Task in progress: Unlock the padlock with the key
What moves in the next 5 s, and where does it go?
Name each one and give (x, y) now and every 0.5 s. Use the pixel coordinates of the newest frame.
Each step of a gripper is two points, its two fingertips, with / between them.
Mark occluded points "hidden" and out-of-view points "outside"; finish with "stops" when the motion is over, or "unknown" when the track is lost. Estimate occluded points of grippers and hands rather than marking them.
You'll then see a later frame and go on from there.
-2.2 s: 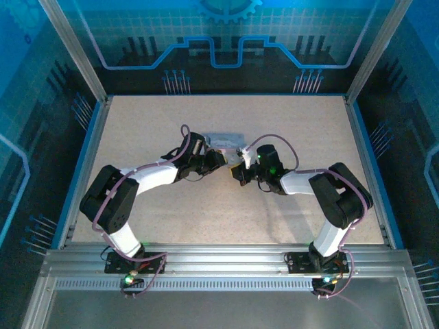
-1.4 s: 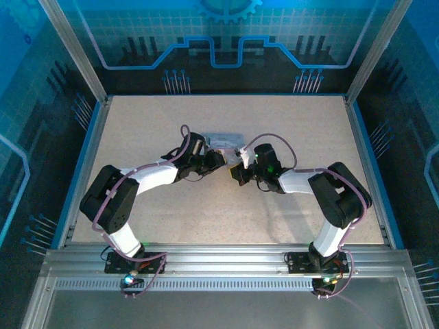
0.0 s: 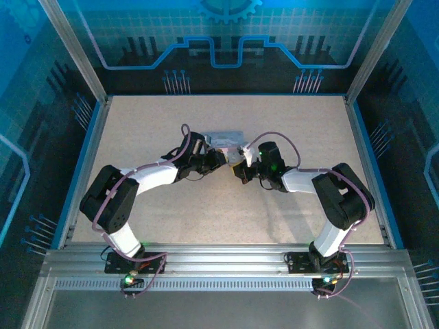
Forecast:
blue and pink tin box: (223, 147) (226, 151) (228, 154) (229, 154) (226, 156) stops
small blue padlock: (226, 161) (228, 167) (229, 169) (230, 171) stops
small silver key: (230, 164) (232, 171) (233, 173) (233, 175) stops
robot's left gripper: (224, 164)/(226, 162) (226, 168)/(228, 167) (227, 171)/(229, 169) (227, 172)/(229, 170) stops
robot's right gripper: (232, 167)/(232, 167) (235, 172)/(235, 172) (235, 175)/(235, 175) (236, 177)/(236, 177) (238, 179)/(238, 179) (238, 182)/(238, 182) stops

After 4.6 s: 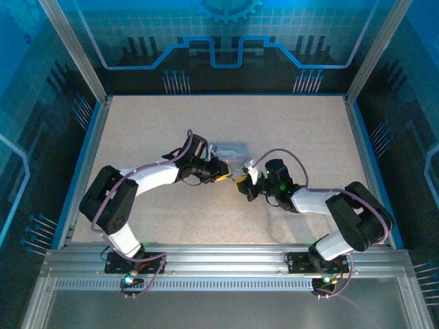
robot's left gripper: (227, 176)/(229, 174) (226, 175)/(229, 173) (225, 174)/(228, 173) (225, 174)/(227, 172) (224, 173)/(227, 172) (223, 172)/(226, 171) (223, 171)/(226, 169) (227, 174)/(231, 172) (223, 177)/(231, 172) (213, 179)/(220, 173) (218, 182)/(222, 174)
robot's right gripper: (235, 182)/(235, 182) (234, 181)/(234, 181) (234, 180)/(234, 180) (233, 179)/(233, 179) (232, 177)/(232, 177) (229, 174)/(229, 174) (229, 174)/(229, 174) (233, 178)/(233, 178) (232, 179)/(232, 179) (229, 179)/(229, 179) (228, 180)/(228, 180)

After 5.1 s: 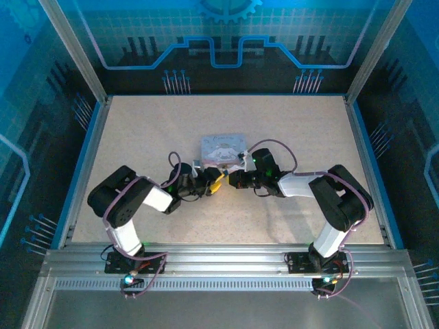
robot's left gripper: (220, 183)/(223, 175) (221, 180)/(223, 173) (224, 176)/(225, 170) (224, 173)/(225, 171) stops
robot's right gripper: (227, 179)/(227, 179) (227, 180)/(227, 180) (228, 180)/(228, 180) (227, 179)/(227, 179) (229, 180)/(236, 179) (237, 173)/(251, 161) (238, 189)/(247, 165) (240, 191)/(245, 168) (242, 192)/(245, 169) (237, 193)/(238, 172) (233, 190)/(233, 175)

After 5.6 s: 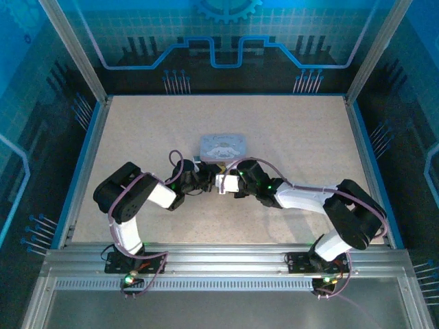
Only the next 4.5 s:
blue and pink tin box: (223, 152) (223, 152) (222, 151) (222, 150) (222, 151) (223, 152) (226, 155) (229, 157) stops
small blue padlock: hidden hidden hidden hidden hidden (228, 173) (233, 176) (238, 180) stops
robot's left gripper: (223, 171)/(224, 170) (223, 171)/(224, 170) (222, 171)/(223, 169) (222, 170)/(222, 169) (219, 174)/(221, 167) (193, 166)/(202, 155) (188, 147)/(203, 138) (197, 153)/(211, 146) (198, 156)/(211, 150) (197, 159)/(210, 153)
robot's right gripper: (228, 182)/(229, 174) (228, 178)/(229, 174) (227, 174)/(227, 172) (227, 173)/(227, 173) (228, 173)/(228, 173) (231, 179)/(231, 179) (235, 182)/(235, 182) (239, 187)/(239, 187) (243, 191)/(247, 191) (238, 167)/(247, 167)

